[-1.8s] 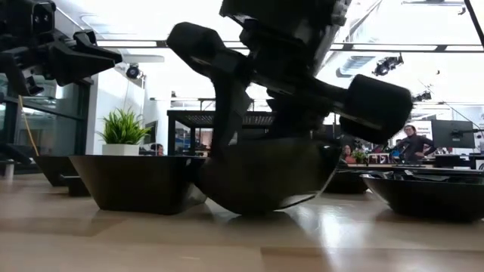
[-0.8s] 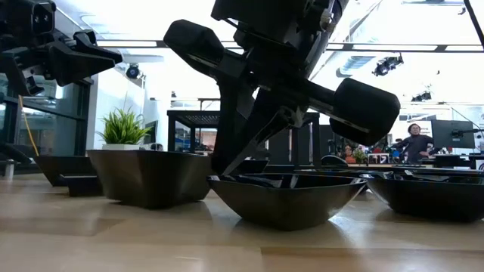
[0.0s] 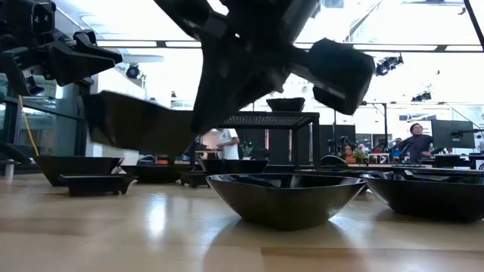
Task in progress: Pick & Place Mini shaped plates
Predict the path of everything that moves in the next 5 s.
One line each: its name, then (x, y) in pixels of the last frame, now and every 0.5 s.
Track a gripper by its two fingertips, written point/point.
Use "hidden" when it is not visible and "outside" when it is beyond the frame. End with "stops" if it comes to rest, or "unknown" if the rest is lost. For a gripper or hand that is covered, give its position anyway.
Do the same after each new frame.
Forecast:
black square mini bowl: (142, 126) (180, 79) (204, 51) (231, 56) (252, 35) (267, 30) (275, 42) (281, 59) (282, 71) (282, 81) (282, 91)
robot's right gripper: (196, 132)/(196, 131) (219, 82)/(218, 81) (231, 50)/(231, 50) (255, 50)/(255, 50) (270, 33)/(270, 33) (283, 21)/(283, 21) (286, 35)/(286, 35) (292, 51)/(292, 51) (301, 81)/(301, 81) (296, 88)/(296, 88) (296, 88)/(295, 88)

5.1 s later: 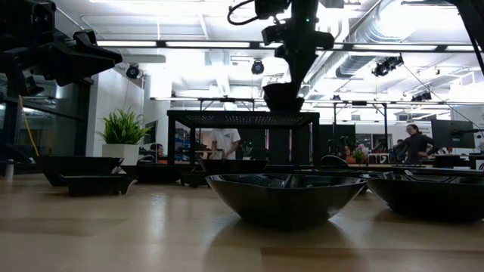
black square mini bowl: (282, 93) (286, 100) (285, 104) (285, 104) (285, 104) (285, 104) hidden hidden hidden hidden hidden
robot's right gripper: (296, 88)/(296, 88) (301, 89)/(298, 88) (302, 85)/(298, 85) (291, 58)/(287, 62) (271, 29)/(263, 33) (265, 109)/(256, 105) (254, 126)/(240, 116) (242, 139)/(231, 128) (235, 149)/(224, 139) (249, 167)/(236, 157) (243, 168)/(233, 160)

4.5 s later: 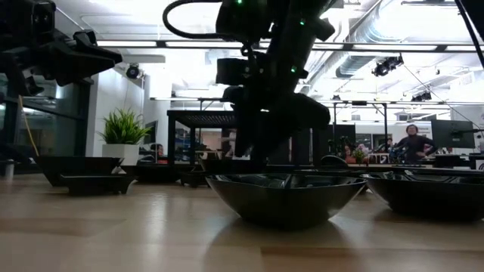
black square mini bowl: (234, 171) (234, 171) (234, 171) (235, 171) (235, 170) (236, 139) (238, 73) (253, 35) (267, 53) (278, 66) (284, 71)
robot's right gripper: (249, 167)/(236, 157) (243, 168)/(233, 160) (247, 174)/(240, 167) (255, 173)/(250, 169) (254, 171)/(254, 170) (250, 144)/(250, 144) (249, 72)/(249, 71) (261, 37)/(261, 36) (272, 53)/(272, 53) (282, 65)/(282, 65) (289, 70)/(289, 70)

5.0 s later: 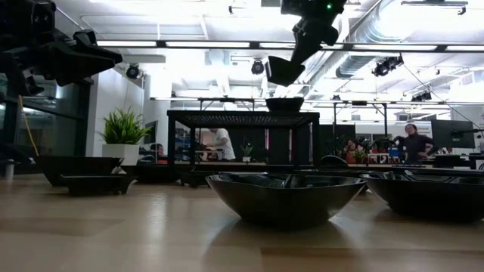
black square mini bowl: (284, 71) (286, 73) (285, 76) (284, 88) (284, 95) (285, 101) stops
robot's left gripper: (120, 63)/(112, 68) (120, 63)/(112, 68) (120, 63)/(112, 68) (120, 63)/(112, 68) (120, 63)/(112, 68) (120, 63)/(112, 68) (120, 63)/(112, 68) (120, 63)/(112, 68) (122, 52)/(116, 56) (123, 53)/(119, 57) (127, 85)/(110, 92)
robot's right gripper: (289, 70)/(289, 70) (289, 71)/(289, 70) (286, 73)/(286, 73) (286, 87)/(286, 87) (293, 90)/(293, 90) (290, 89)/(290, 89) (279, 81)/(279, 81) (271, 63)/(269, 64) (290, 62)/(288, 65) (304, 89)/(300, 89) (320, 87)/(317, 87)

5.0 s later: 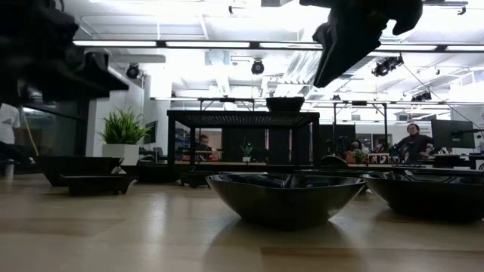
black square mini bowl: (78, 171) (78, 171) (78, 171) (78, 171) (82, 168) (102, 155) (131, 127) (174, 78) (184, 57) (188, 71) (190, 72)
robot's left gripper: (127, 85)/(110, 92) (94, 111)/(69, 105) (53, 129)/(5, 125) (67, 159)/(25, 165) (59, 166)/(36, 169) (49, 165)/(48, 165) (114, 117)/(113, 117) (153, 79)/(153, 79) (167, 66)/(167, 66) (171, 78)/(170, 78) (171, 78)/(170, 78)
robot's right gripper: (320, 87)/(317, 87) (332, 86)/(329, 86) (334, 87)/(331, 87) (335, 87)/(331, 87) (335, 87)/(331, 87) (335, 87)/(331, 87) (294, 59)/(293, 61) (258, 35)/(262, 37) (225, 36)/(228, 36) (227, 41)/(224, 31) (192, 72)/(188, 52)

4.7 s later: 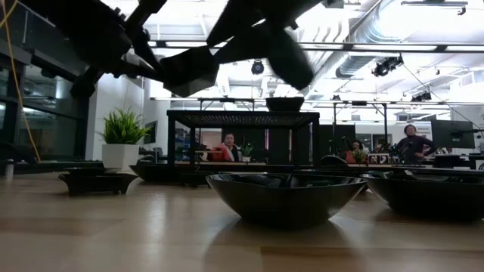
black square mini bowl: (189, 71) (190, 72) (191, 73) (191, 74) (192, 75) (192, 74) (201, 83) (211, 92) (241, 55) (263, 50) (276, 69)
robot's left gripper: (171, 78)/(170, 78) (171, 78)/(170, 79) (171, 80)/(170, 80) (170, 80)/(170, 80) (170, 81)/(170, 82) (171, 81)/(170, 82) (173, 79)/(167, 86) (177, 64)/(163, 83) (158, 73)/(145, 91) (138, 77)/(127, 93) (133, 90)/(123, 105)
robot's right gripper: (211, 62)/(207, 46) (191, 80)/(187, 63) (193, 86)/(189, 75) (193, 82)/(193, 81) (193, 81)/(193, 81) (195, 84)/(195, 84) (202, 85)/(202, 85) (209, 91)/(209, 91) (239, 39)/(239, 39) (264, 38)/(264, 38) (273, 61)/(273, 61)

